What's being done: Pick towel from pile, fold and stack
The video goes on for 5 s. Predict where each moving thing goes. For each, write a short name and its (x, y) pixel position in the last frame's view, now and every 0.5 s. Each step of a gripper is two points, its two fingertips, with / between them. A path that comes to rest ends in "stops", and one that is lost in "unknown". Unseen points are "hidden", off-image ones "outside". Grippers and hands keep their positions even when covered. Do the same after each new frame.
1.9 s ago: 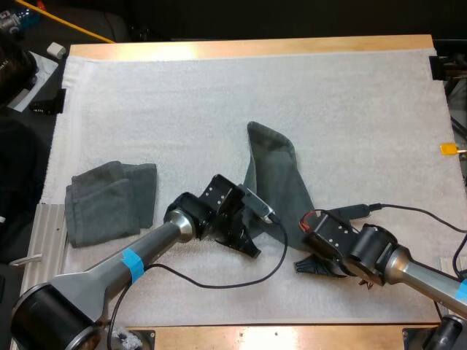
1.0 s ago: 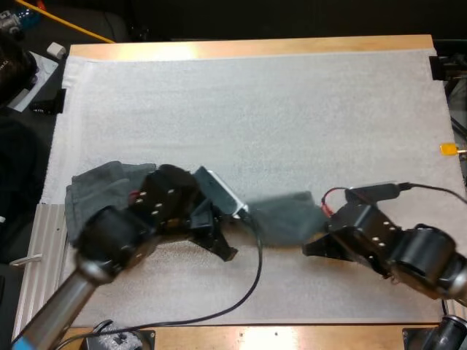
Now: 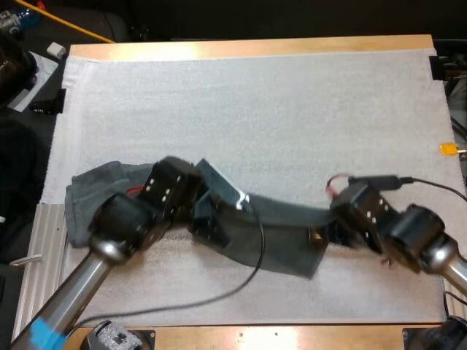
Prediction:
dark grey towel: (266, 233) (262, 206) (261, 198) (261, 194) stops
left gripper: (225, 242)/(215, 220) (229, 188)/(220, 167) (229, 169)/(221, 153) (225, 161)/(221, 146) (215, 166)/(215, 150) (200, 198)/(201, 178) (190, 226)/(192, 205) (190, 239)/(191, 220) (191, 246)/(191, 229) (191, 246)/(192, 229) (196, 239)/(197, 224)
right gripper: (309, 236)/(325, 222) (313, 179)/(317, 182) (311, 164)/(315, 168) (312, 152)/(317, 160) (321, 159)/(328, 169) (329, 196)/(336, 197) (325, 232)/(329, 226) (315, 246)/(323, 252) (308, 248)/(316, 262) (304, 233)/(307, 246) (307, 240)/(312, 251)

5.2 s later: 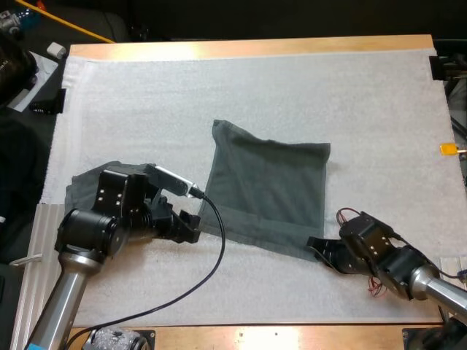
dark grey towel: (264, 192) (268, 193) (268, 194) (268, 195) (268, 195) (267, 205) (267, 215) (266, 215) (266, 208) (266, 201) (266, 201)
left gripper: (198, 236)/(199, 222) (208, 234)/(207, 230) (212, 236)/(210, 234) (217, 237)/(214, 237) (221, 239)/(218, 241) (220, 246)/(218, 247) (220, 252)/(218, 253) (219, 242)/(217, 243) (218, 220)/(215, 222) (217, 199)/(214, 201) (218, 190)/(211, 192)
right gripper: (308, 242)/(314, 252) (312, 246)/(315, 252) (311, 246)/(315, 251) (311, 246)/(315, 251) (311, 246)/(314, 251) (312, 246)/(315, 250) (313, 246)/(316, 250) (316, 232)/(319, 237) (321, 207)/(323, 217) (325, 183)/(326, 197) (319, 171)/(324, 187)

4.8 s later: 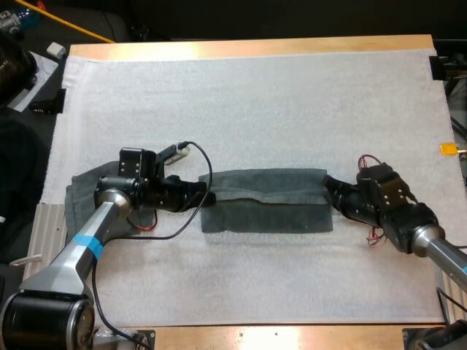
dark grey towel: (266, 201) (266, 201) (266, 201) (266, 201) (266, 201) (266, 201) (266, 201) (266, 201) (265, 202) (283, 200) (312, 199)
left gripper: (215, 198)/(212, 201) (223, 177)/(208, 180) (220, 166)/(204, 172) (199, 217)/(184, 231) (193, 238)/(178, 257) stops
right gripper: (324, 179)/(326, 195) (311, 160)/(320, 174) (313, 165)/(325, 182) (337, 199)/(341, 212) (345, 216)/(349, 227) (336, 205)/(347, 216) (329, 203)/(344, 208) (311, 202)/(329, 204) (305, 206)/(318, 201) (317, 200)/(323, 198) (332, 194)/(336, 198)

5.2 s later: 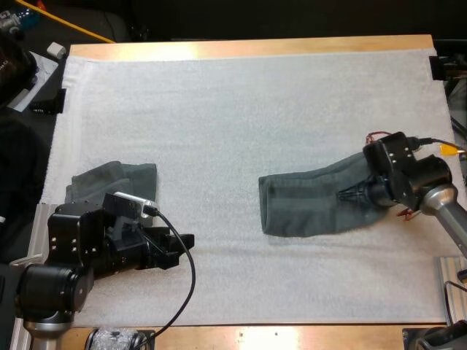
dark grey towel: (323, 199) (302, 204) (296, 205) stops
left gripper: (194, 240)/(178, 258) (194, 241)/(178, 259) (194, 241)/(178, 260) (194, 241)/(178, 260) (194, 241)/(178, 260) (194, 241)/(178, 260) (194, 242)/(178, 260) (202, 235)/(186, 250) (213, 227)/(196, 237) (247, 217)/(232, 220) (272, 208)/(258, 207)
right gripper: (337, 195)/(341, 198) (293, 202)/(297, 205) (273, 200)/(277, 203) (260, 209)/(263, 215) (247, 218)/(249, 227) (254, 212)/(263, 215) (293, 219)/(297, 227) (319, 227)/(323, 241) (341, 235)/(344, 253) (350, 241)/(354, 260) (353, 246)/(356, 264)

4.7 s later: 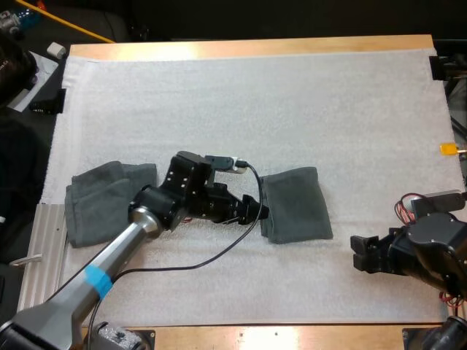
dark grey towel: (293, 206) (293, 206) (295, 207) (297, 207) (301, 207) (269, 200) (177, 197) (151, 200) (125, 203) (124, 205) (122, 206)
left gripper: (268, 212)/(254, 211) (274, 205)/(261, 203) (287, 208)/(271, 206) (299, 212)/(281, 208) (296, 217)/(291, 213) (271, 203)/(267, 206) (201, 199)/(197, 202) (173, 202)/(168, 204) (144, 204)/(139, 206) (144, 203)/(136, 207) (144, 202)/(133, 207)
right gripper: (351, 242)/(355, 261) (355, 248)/(357, 266) (355, 249)/(357, 266) (356, 249)/(357, 267) (356, 249)/(358, 267) (356, 249)/(358, 267) (357, 249)/(358, 267) (356, 249)/(358, 267) (356, 249)/(358, 267) (350, 250)/(355, 267) (344, 251)/(352, 267)

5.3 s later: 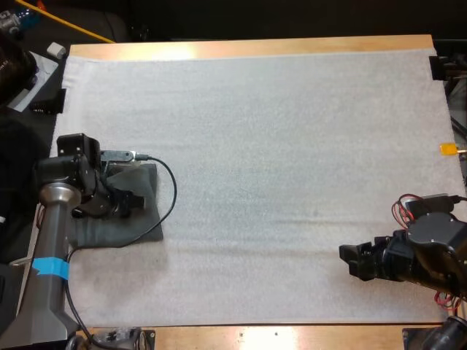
left gripper: (144, 202)/(131, 207) (151, 212)/(139, 218) (151, 200)/(140, 206) (150, 177)/(140, 185) (153, 178)/(143, 185) (152, 167)/(140, 173) (146, 166)/(136, 164) (142, 171)/(135, 161) (153, 185)/(148, 169) (144, 198)/(128, 182) (120, 209)/(83, 199)
right gripper: (340, 252)/(350, 268) (330, 250)/(346, 267) (326, 247)/(344, 264) (325, 246)/(344, 263) (325, 246)/(344, 263) (324, 245)/(344, 263) (320, 230)/(332, 249) (326, 210)/(331, 228) (375, 180)/(384, 193) (408, 187)/(420, 184) (429, 220)/(444, 192)

